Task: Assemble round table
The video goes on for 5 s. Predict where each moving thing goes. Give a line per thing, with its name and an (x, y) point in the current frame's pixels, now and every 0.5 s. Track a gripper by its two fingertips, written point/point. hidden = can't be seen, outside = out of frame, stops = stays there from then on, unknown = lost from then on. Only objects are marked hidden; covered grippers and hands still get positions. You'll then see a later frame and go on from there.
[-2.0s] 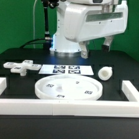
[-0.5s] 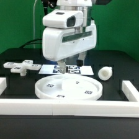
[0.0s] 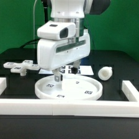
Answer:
white round tabletop: (69, 89) (69, 89) (69, 88) (69, 88) (78, 90) (86, 92) (92, 93) stops
gripper: (60, 80)/(73, 74) (62, 88)/(75, 80) (65, 88)/(72, 83) (65, 88)/(72, 83) (74, 90)/(81, 85) (83, 92)/(90, 87) (88, 93)/(94, 88) (86, 94)/(96, 86) (81, 71)/(95, 67) (85, 69)/(100, 67) (81, 68)/(102, 67)

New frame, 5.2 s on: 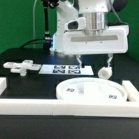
white cylindrical table leg: (106, 73) (106, 73) (106, 73) (106, 73) (106, 73) (106, 73) (106, 73) (105, 70) (105, 65) (104, 61) (103, 58)
gripper: (85, 68)/(105, 67) (86, 68)/(106, 68) (93, 69)/(112, 70) (91, 68)/(110, 69) (91, 68)/(110, 69) (95, 71)/(114, 72) (94, 74)/(113, 75) (98, 75)/(109, 76) (98, 67)/(110, 67) (99, 61)/(112, 61) (96, 61)/(110, 59)

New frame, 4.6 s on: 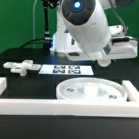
white cylindrical table leg: (104, 60) (103, 58) (100, 60) (97, 63) (95, 65) (95, 66) (93, 69) (92, 72) (91, 73) stops
gripper: (99, 62)/(112, 61) (96, 59)/(109, 56) (94, 60)/(108, 58) (91, 57)/(106, 55) (87, 57)/(103, 56) (89, 60)/(104, 59) (85, 62)/(100, 61) (85, 65)/(100, 65) (85, 66)/(100, 65) (80, 62)/(103, 61) (80, 57)/(105, 55)

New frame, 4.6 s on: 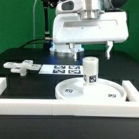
gripper: (80, 59)/(104, 57) (80, 57)/(105, 56) (83, 61)/(106, 58) (81, 68)/(104, 63) (80, 69)/(102, 64) (83, 68)/(98, 65) (83, 67)/(98, 67) (85, 66)/(96, 68) (88, 65)/(93, 69) (94, 65)/(93, 69) (94, 63)/(94, 70)

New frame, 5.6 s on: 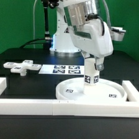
white cylindrical table leg: (92, 74) (92, 74) (92, 74) (92, 74) (92, 74) (92, 74) (92, 74) (93, 74) (93, 74) (95, 73) (95, 73)
gripper: (89, 64)/(99, 69) (84, 63)/(107, 64) (83, 65)/(107, 63) (84, 68)/(105, 62) (85, 70)/(100, 63) (90, 71)/(95, 64) (92, 73)/(90, 66) (93, 73)/(88, 67) (90, 72)/(87, 68) (84, 70)/(84, 69) (84, 70)/(84, 70)

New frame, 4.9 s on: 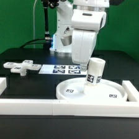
white cylindrical table leg: (95, 73) (94, 74) (93, 74) (92, 74) (92, 74) (92, 74) (91, 74) (93, 73) stops
gripper: (84, 70)/(84, 70) (83, 70)/(82, 69) (89, 73)/(82, 65) (99, 73)/(88, 65) (95, 73)/(88, 67) (94, 73)/(88, 67) (89, 72)/(90, 67) (88, 71)/(97, 68) (87, 70)/(99, 68) (84, 70)/(99, 70) (87, 69)/(101, 71)

